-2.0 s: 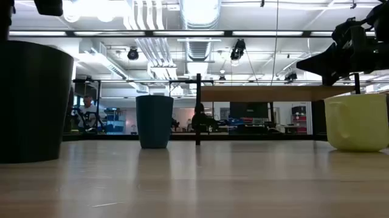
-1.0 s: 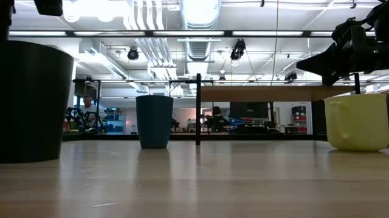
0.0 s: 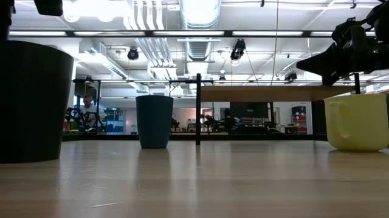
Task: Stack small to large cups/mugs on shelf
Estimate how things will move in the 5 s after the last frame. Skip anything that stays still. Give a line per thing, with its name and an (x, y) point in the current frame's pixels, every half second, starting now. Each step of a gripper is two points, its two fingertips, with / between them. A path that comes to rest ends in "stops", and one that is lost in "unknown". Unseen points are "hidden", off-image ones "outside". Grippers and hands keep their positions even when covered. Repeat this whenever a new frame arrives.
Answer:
robot's right gripper: (296, 66)/(296, 66) (296, 64)/(296, 64) outside outside outside outside outside outside (250, 4)/(251, 9) (221, 17)/(220, 21) (218, 18)/(217, 22)

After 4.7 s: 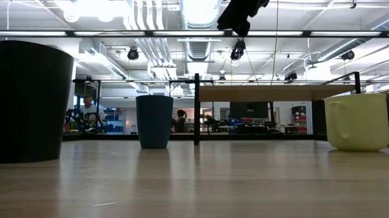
yellow mug: (357, 122) (357, 122) (357, 122) (357, 122) (357, 122) (356, 122) (348, 119) (299, 74) (264, 38) (247, 24) (242, 33)
robot's right gripper: (218, 24)/(217, 28) (217, 16)/(216, 20) (225, 25)/(225, 30) (297, 62)/(299, 63) (333, 94)/(338, 94) (333, 103)/(339, 102) (330, 116)/(333, 116) (287, 65)/(287, 65) (237, 7)/(237, 7) (244, 13)/(244, 13) (242, 29)/(242, 29)

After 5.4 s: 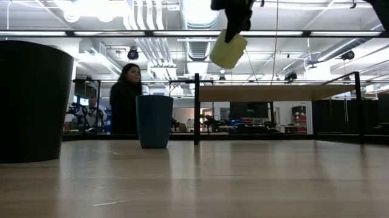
yellow mug: (229, 49) (230, 66) (232, 67) (231, 68) (229, 69) stops
robot's right gripper: (227, 44)/(227, 44) (227, 60)/(227, 60) (231, 61)/(231, 61) (227, 61)/(227, 61) (226, 65)/(226, 65) stops

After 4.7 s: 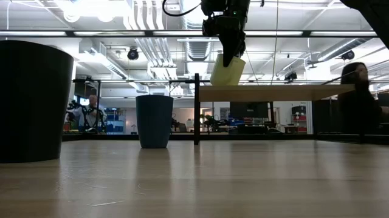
robot's right gripper: (225, 67)/(226, 67) (224, 65)/(224, 65) (225, 65)/(225, 65) (224, 64)/(224, 64) (224, 64)/(224, 64) (226, 64)/(226, 65) (222, 63)/(223, 65) (218, 60)/(219, 62) (214, 39)/(216, 41) (205, 11)/(206, 15) (202, 4)/(202, 8)

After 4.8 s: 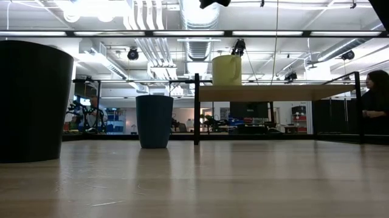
robot's left gripper: outside outside outside outside outside (166, 11)/(166, 11) (171, 24)/(171, 24) (180, 60)/(183, 56) (175, 78)/(180, 74) (156, 71)/(160, 68) (136, 19)/(140, 14)
robot's right gripper: (202, 4)/(202, 8) (202, 4)/(203, 7) (204, 5)/(205, 8) (220, 9)/(220, 13) (224, 4)/(224, 8) outside outside outside outside outside (191, 13)/(189, 16)

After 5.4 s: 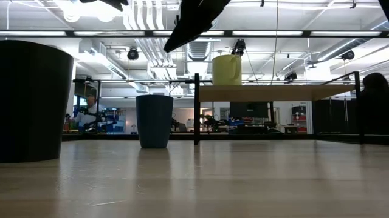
blue cup: (154, 121) (154, 121) (155, 121) (176, 108) (221, 82) (264, 61) (274, 58) (263, 67) stops
robot's right gripper: (167, 49)/(166, 50) (158, 80)/(158, 81) (160, 100)/(159, 101) (171, 104)/(171, 104) (221, 42)/(221, 42) (269, 35)/(269, 35) (271, 54)/(271, 54) (258, 58)/(258, 58) (259, 59)/(259, 59) (258, 59)/(258, 60) (257, 54)/(258, 55)

